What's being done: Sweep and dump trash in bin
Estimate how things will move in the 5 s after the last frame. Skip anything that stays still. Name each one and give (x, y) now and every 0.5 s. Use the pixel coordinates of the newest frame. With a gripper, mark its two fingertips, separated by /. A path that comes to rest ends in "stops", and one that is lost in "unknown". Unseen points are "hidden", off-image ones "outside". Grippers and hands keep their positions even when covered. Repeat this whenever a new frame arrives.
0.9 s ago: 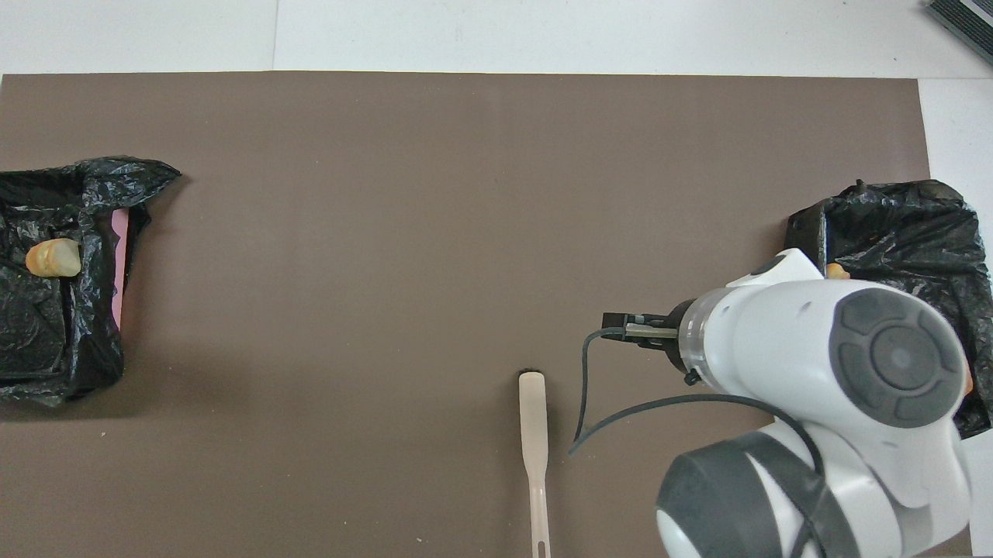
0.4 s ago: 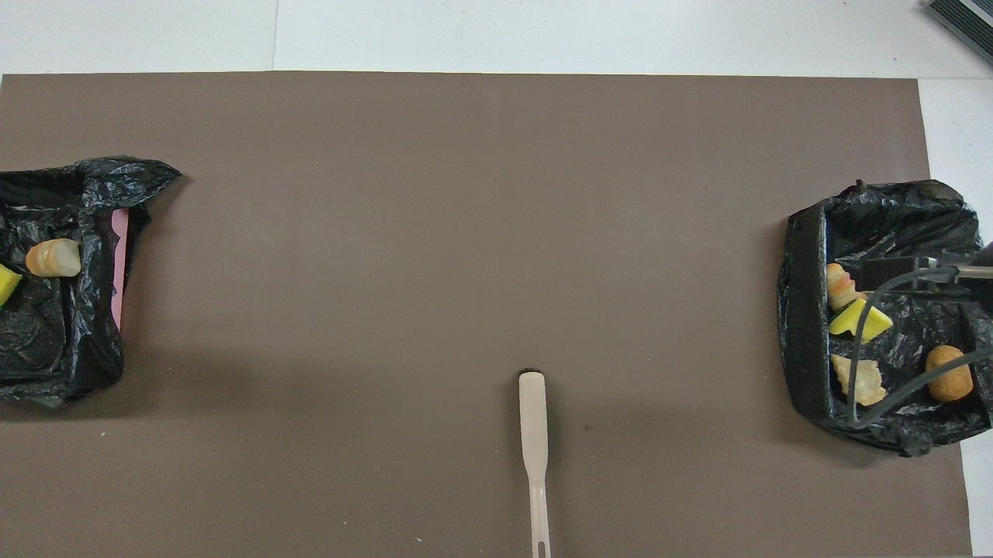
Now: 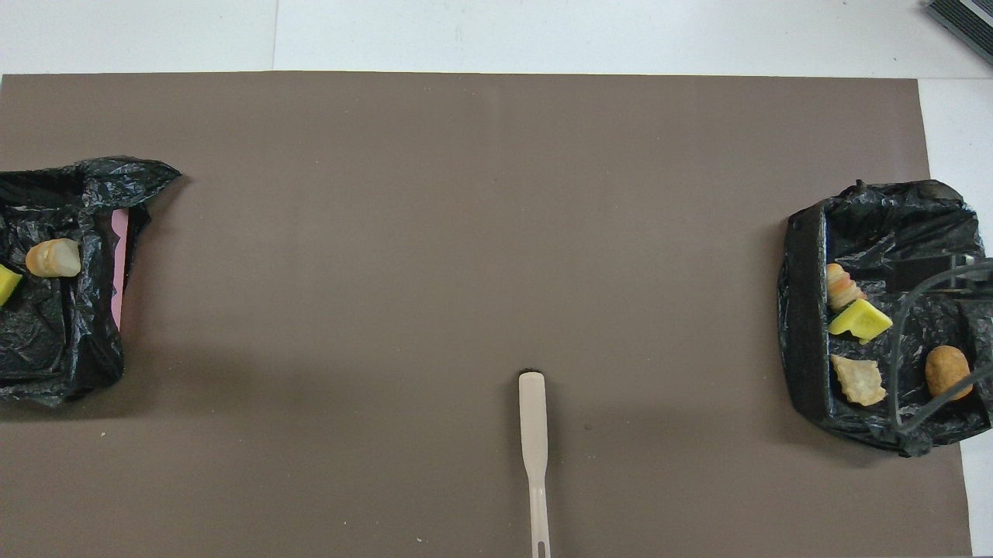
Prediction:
pale pink dustpan: hidden (53, 271) (136, 270) (305, 257) (416, 247) (485, 235) (509, 228) stops
robot's left gripper: outside outside (37, 321)/(25, 298) (246, 332)/(229, 316) (387, 331)/(368, 321) (476, 319)/(457, 315) (516, 298)/(482, 294) (463, 247)/(403, 236) (351, 199)/(289, 193) (220, 180)/(149, 177) (143, 216)/(62, 217)
robot's right gripper: outside/(924, 253) outside/(922, 271) outside/(929, 285) outside/(926, 285) outside/(924, 285) outside/(924, 285) outside/(924, 285) outside/(924, 285) outside/(925, 272) stops

